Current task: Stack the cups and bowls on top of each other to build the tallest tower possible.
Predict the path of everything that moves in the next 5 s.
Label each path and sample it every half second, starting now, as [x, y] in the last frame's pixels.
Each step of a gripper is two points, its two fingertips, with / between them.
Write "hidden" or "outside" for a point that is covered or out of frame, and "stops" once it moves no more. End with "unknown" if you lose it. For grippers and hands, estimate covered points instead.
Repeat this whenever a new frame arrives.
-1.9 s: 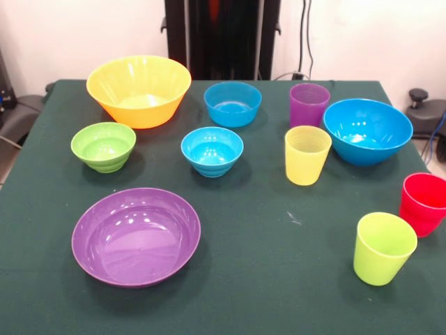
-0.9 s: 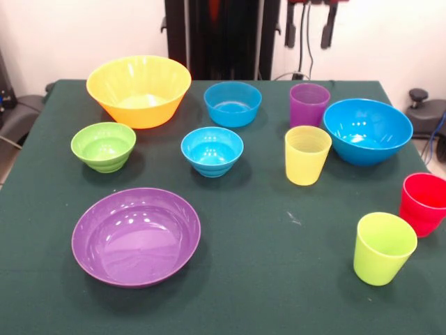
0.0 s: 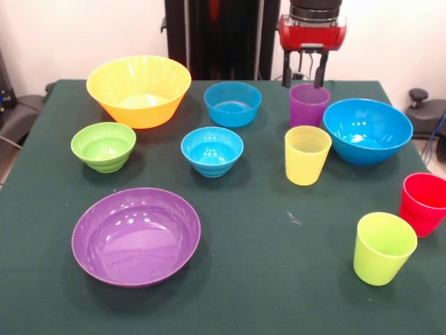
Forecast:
gripper: [317, 89]/[294, 89] [319, 84]/[295, 84] [325, 79]/[300, 79] [329, 77]/[305, 76] [321, 76]/[297, 75] [319, 76]/[295, 74] [309, 79]/[286, 77] [299, 89]/[277, 86] [300, 96]/[280, 93] [300, 104]/[280, 101] [298, 110]/[279, 108]

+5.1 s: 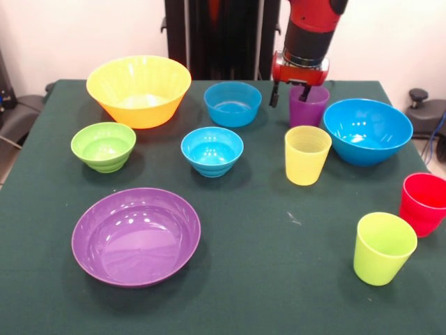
purple cup: [308, 107] [307, 107] [309, 107] [312, 105] [321, 106] [318, 111] [316, 112] [316, 109] [325, 110] [330, 106] [333, 95]
large blue bowl: [367, 131] [367, 131] [368, 131] [369, 131] [373, 131] [386, 145] stops
gripper: [298, 111]/[279, 108] [302, 114]/[282, 111] [310, 113]/[290, 111] [317, 111]/[297, 108] [310, 110]/[302, 109] [301, 114]/[301, 114] [299, 116]/[299, 116] [298, 111]/[298, 111] [306, 113]/[306, 113] [315, 109]/[315, 109] [316, 95]/[316, 95]

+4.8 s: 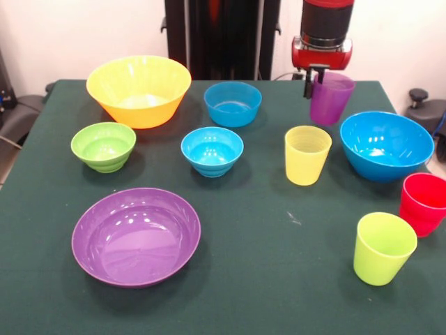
purple cup: [331, 98] [335, 89] [335, 85] [329, 85] [325, 88] [325, 92] [323, 103] [317, 109] [313, 106] [313, 98] [317, 88]
gripper: [315, 100]/[315, 100] [320, 90]/[320, 90] [319, 85]/[319, 85] [311, 87]/[311, 87] [307, 89]/[307, 89] [307, 93]/[307, 93] [306, 104]/[306, 104] [300, 110]/[300, 110] [295, 109]/[295, 109] [294, 102]/[294, 102] [298, 89]/[298, 89]

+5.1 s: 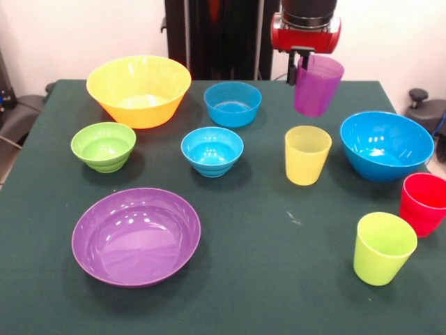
purple cup: [318, 85] [318, 81] [318, 81] [321, 84] [321, 93] [321, 96] [319, 99] [320, 92] [327, 84] [335, 78] [335, 80]
gripper: [299, 84]/[299, 84] [299, 82]/[299, 82] [300, 82]/[300, 82] [303, 87]/[303, 87] [303, 95]/[303, 95] [302, 99]/[302, 99] [299, 101]/[299, 101] [300, 92]/[300, 92] [311, 83]/[311, 83] [314, 79]/[314, 79] [315, 84]/[315, 84]

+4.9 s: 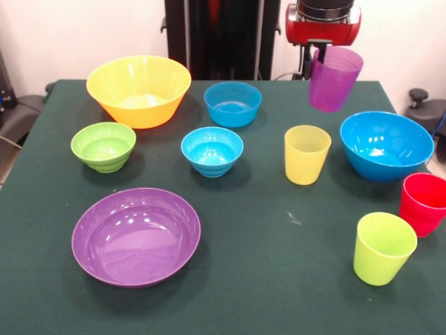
purple cup: [334, 79] [336, 92] [336, 103] [326, 110] [308, 116] [302, 124] [306, 126] [309, 123] [306, 143] stops
gripper: [314, 80]/[314, 80] [315, 94]/[315, 94] [315, 106]/[315, 106] [308, 111]/[308, 111] [288, 116]/[288, 116] [282, 124]/[282, 124] [286, 126]/[286, 126] [298, 123]/[285, 123] [310, 123]/[285, 122] [312, 124]/[288, 123] [317, 122]/[292, 121]

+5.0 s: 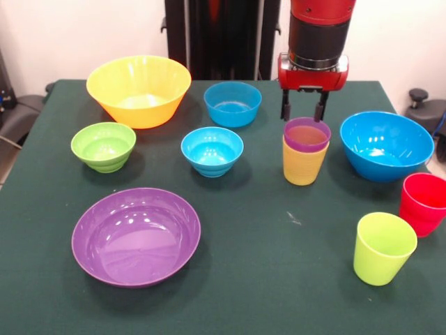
purple cup: [305, 145] [305, 145] [305, 145] [305, 145] [305, 145] [305, 145] [300, 143] [294, 141] [285, 141] [281, 140] [288, 141]
yellow cup: [305, 155] [305, 155] [305, 155] [305, 155] [305, 155] [305, 155] [301, 153] [296, 150] [288, 150] [282, 149] [283, 148]
gripper: [317, 122]/[292, 121] [325, 118]/[300, 117] [324, 117]/[299, 116] [322, 119]/[298, 118] [328, 121]/[303, 120] [334, 121]/[309, 120] [324, 123]/[301, 122] [313, 132]/[291, 130] [309, 135]/[286, 132] [313, 135]/[291, 132] [326, 138]/[303, 135]

